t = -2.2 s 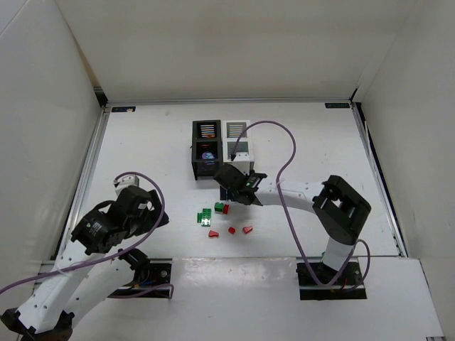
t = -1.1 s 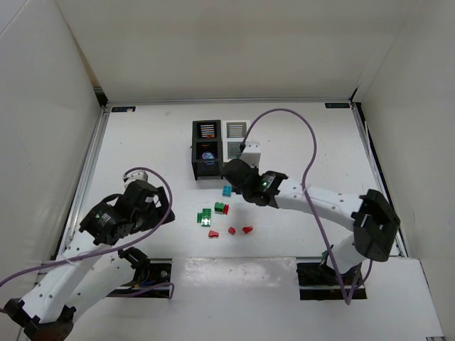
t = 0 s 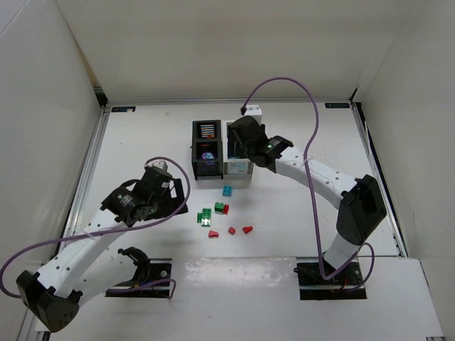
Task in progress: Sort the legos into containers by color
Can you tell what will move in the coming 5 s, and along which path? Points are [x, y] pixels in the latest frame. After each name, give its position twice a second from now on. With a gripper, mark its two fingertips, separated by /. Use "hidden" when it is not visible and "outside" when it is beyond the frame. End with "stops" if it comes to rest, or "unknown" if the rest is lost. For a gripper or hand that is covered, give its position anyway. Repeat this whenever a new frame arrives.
robot's left gripper: [162, 213]/[186, 208] [203, 192]/[224, 196] [213, 187]/[232, 189] [221, 188]/[230, 189] [224, 182]/[233, 183] [234, 146]/[243, 147] [226, 145]/[243, 148] [195, 163]/[220, 163] [147, 224]/[169, 215] [142, 228]/[165, 219] [141, 228]/[164, 219]
robot's right gripper: [232, 148]/[251, 147] [262, 161]/[282, 162] [282, 170]/[303, 174] [288, 172]/[308, 177] [290, 172]/[310, 177] [292, 172]/[312, 178] [293, 175]/[313, 181] [267, 187]/[287, 185] [216, 215]/[227, 199] [215, 212]/[221, 199] [216, 210]/[218, 205]

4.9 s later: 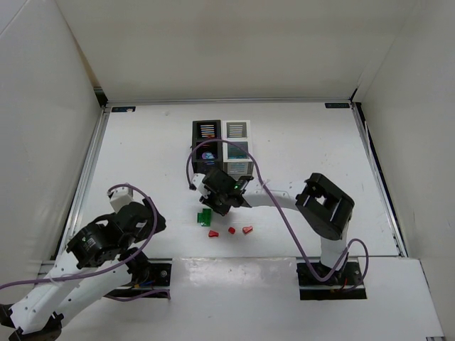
robot's left gripper: [140, 229]/[163, 219] [146, 223]/[169, 214] [158, 214]/[182, 208] [166, 212]/[190, 207] [170, 199]/[192, 192] [172, 195]/[195, 190] [175, 196]/[198, 192] [189, 199]/[211, 200] [192, 215]/[213, 216] [198, 216]/[211, 217] [198, 207]/[211, 209]
robot's right gripper: [216, 210]/[218, 206] [212, 170]/[216, 165] [232, 129]/[237, 126] [237, 127]/[242, 124] [235, 128]/[240, 125] [235, 128]/[240, 126] [234, 135]/[247, 129] [244, 135]/[259, 129] [260, 152]/[276, 147] [264, 156]/[281, 151] [269, 157]/[286, 153]

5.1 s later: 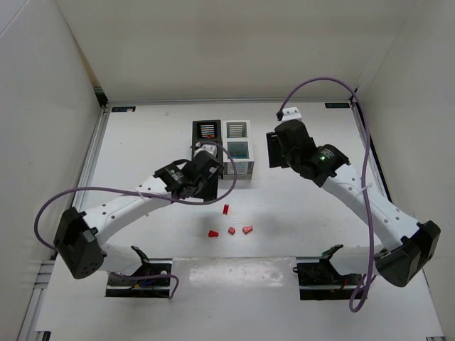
red wedge lego: [247, 229] [247, 229] [247, 229] [247, 229] [247, 229] hidden hidden hidden hidden hidden [209, 135]
robot's left gripper: [200, 191]/[214, 193] [215, 130]/[229, 131] [230, 116]/[245, 117] [227, 116]/[248, 118] [180, 169]/[204, 168] [154, 227]/[176, 221] [152, 230]/[175, 224] [153, 229]/[176, 223] [159, 224]/[182, 218] [161, 221]/[185, 217] [169, 219]/[192, 216]
robot's right gripper: [273, 156]/[290, 153] [293, 146]/[310, 146] [308, 148]/[325, 150] [303, 151]/[321, 152] [249, 201]/[265, 193] [240, 237]/[254, 229] [241, 232]/[252, 227] [244, 229]/[251, 226] [213, 149]/[220, 145] [204, 128]/[211, 126] [199, 131]/[213, 126]

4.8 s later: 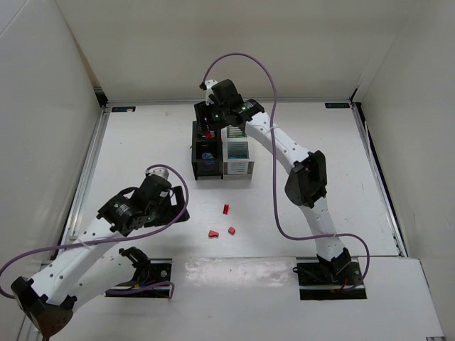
red wedge lego: [213, 234] [213, 234] [213, 234] hidden hidden hidden [221, 185] [221, 195] [221, 200] [221, 200] hidden
robot's left gripper: [164, 219]/[188, 216] [189, 222]/[209, 227] [198, 229]/[214, 235] [206, 231]/[223, 238] [208, 232]/[220, 235] [208, 228]/[218, 230] [203, 144]/[214, 145] [204, 131]/[214, 133] [211, 181]/[227, 186] [212, 197]/[227, 197] [215, 202]/[225, 200]
robot's right gripper: [198, 130]/[211, 126] [219, 138]/[233, 132] [245, 164]/[261, 159] [254, 169]/[271, 165] [262, 171]/[279, 167] [266, 171]/[283, 168] [281, 165]/[299, 165] [289, 165]/[306, 166] [277, 171]/[294, 171] [277, 177]/[293, 176] [283, 178]/[300, 178]

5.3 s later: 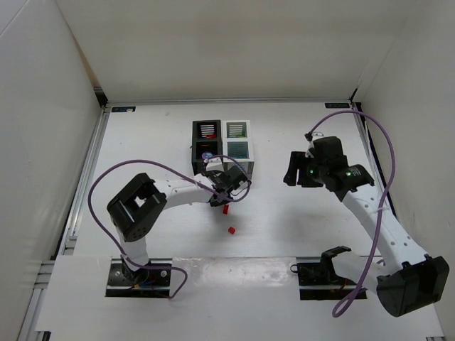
robot's left gripper: [217, 200]/[222, 199] [216, 190]/[220, 190] [204, 123]/[208, 122] [201, 125]/[213, 124] [182, 134]/[206, 132] [147, 206]/[171, 199] [137, 216]/[162, 208] [138, 216]/[163, 208] [146, 212]/[171, 204] [157, 202]/[182, 197] [160, 198]/[184, 192]
robot's right gripper: [285, 179]/[301, 180] [286, 178]/[302, 178] [282, 167]/[298, 168] [285, 166]/[301, 167] [258, 187]/[275, 181] [218, 210]/[235, 205] [219, 212]/[233, 209] [224, 208]/[227, 207] [218, 187]/[221, 186] [210, 116]/[213, 116] [199, 125]/[211, 122]

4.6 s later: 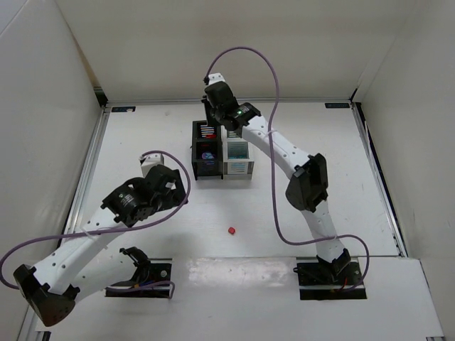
tiny red lego: [232, 230] [232, 230] [232, 230] hidden hidden hidden hidden hidden hidden [207, 133] [207, 133]
robot's left gripper: [158, 201]/[183, 195] [161, 199]/[185, 193] [187, 211]/[212, 214] [219, 227]/[240, 235] [227, 229]/[241, 234] [230, 229]/[236, 232] [233, 197]/[239, 200] [209, 112]/[215, 112] [200, 123]/[216, 124] [181, 127]/[206, 127] [148, 197]/[173, 193]
robot's right gripper: [208, 119]/[211, 118] [198, 124]/[210, 121] [246, 132]/[261, 131] [300, 178]/[316, 180] [302, 182]/[318, 185] [302, 183]/[318, 186] [311, 179]/[327, 184] [325, 163]/[339, 170] [318, 162]/[332, 168] [307, 160]/[330, 168] [298, 171]/[322, 178]

